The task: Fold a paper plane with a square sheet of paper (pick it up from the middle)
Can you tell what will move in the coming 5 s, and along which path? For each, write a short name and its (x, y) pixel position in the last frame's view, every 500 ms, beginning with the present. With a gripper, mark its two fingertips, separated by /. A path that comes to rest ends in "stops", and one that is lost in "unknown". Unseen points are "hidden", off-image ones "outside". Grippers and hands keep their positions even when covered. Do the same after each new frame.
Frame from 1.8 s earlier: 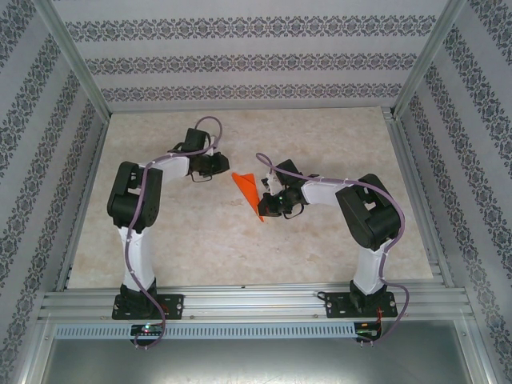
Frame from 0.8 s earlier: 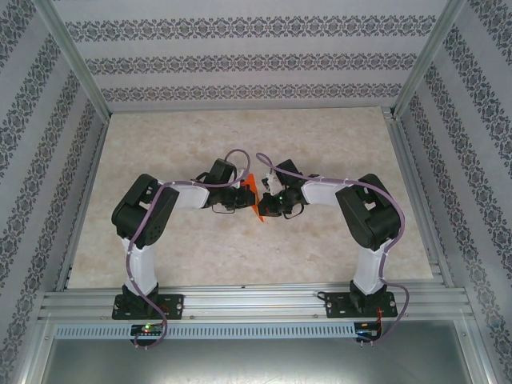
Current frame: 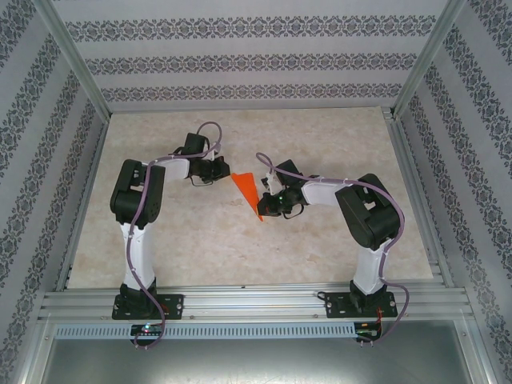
orange folded paper plane: (248, 190) (249, 190) (249, 190) (249, 190) (248, 190) (258, 185) (257, 200) (256, 204) stops
robot's left gripper: (229, 174)/(229, 173) (213, 159)/(223, 155) (236, 188)/(260, 186) (239, 194)/(256, 191) (240, 194)/(244, 193) (248, 181)/(248, 181) (249, 203)/(250, 202) (248, 204)/(250, 204) (249, 204)/(250, 204) (249, 204)/(251, 204) (243, 200)/(250, 197)
robot's right gripper: (259, 215)/(259, 215) (253, 208)/(261, 209) (283, 188)/(301, 196) (287, 191)/(305, 200) (287, 191)/(304, 200) (285, 191)/(302, 200) (278, 193)/(294, 200) (259, 201)/(267, 203) (258, 208)/(265, 209) (256, 211)/(265, 213) (261, 213)/(263, 213)

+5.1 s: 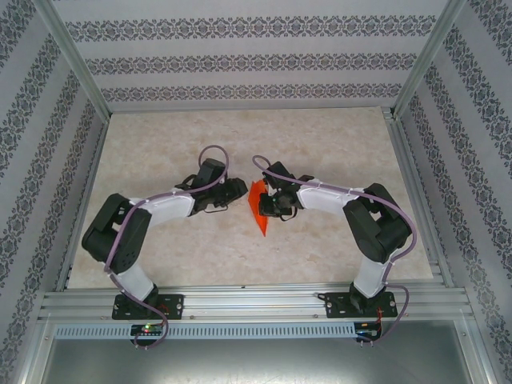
orange folded paper plane: (258, 204) (259, 203) (260, 203) (262, 202) (262, 200) (269, 168) (273, 158) stops
robot's left gripper: (236, 196)/(245, 190) (208, 197)/(229, 185) (200, 201)/(224, 189) (199, 202)/(223, 190) (198, 202)/(222, 190) (195, 203)/(220, 192) (192, 204)/(217, 193) (193, 201)/(218, 190) (181, 179)/(208, 168) (135, 172)/(165, 162) (132, 192)/(160, 185)
robot's right gripper: (263, 212)/(264, 213) (262, 211)/(266, 211) (262, 213)/(266, 213) (266, 211)/(267, 211) (266, 209)/(268, 209) (271, 182)/(272, 182) (275, 162)/(277, 161) (277, 165)/(280, 165) (275, 150)/(288, 150) (335, 146)/(364, 156) (347, 176)/(375, 182)

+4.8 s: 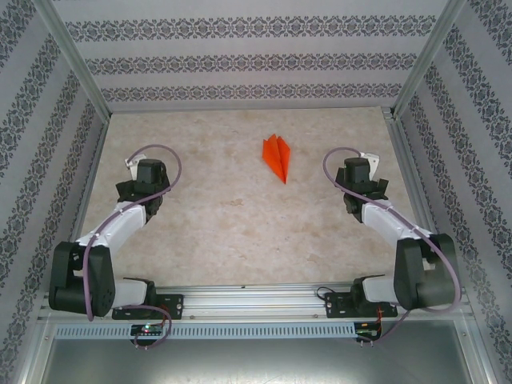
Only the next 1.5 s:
robot's left gripper: (127, 186)/(156, 177) (143, 186)/(170, 183) (150, 183)/(177, 182) (152, 179)/(179, 179)
robot's right gripper: (349, 174)/(377, 182) (341, 174)/(368, 178) (332, 174)/(359, 175) (332, 174)/(359, 175)

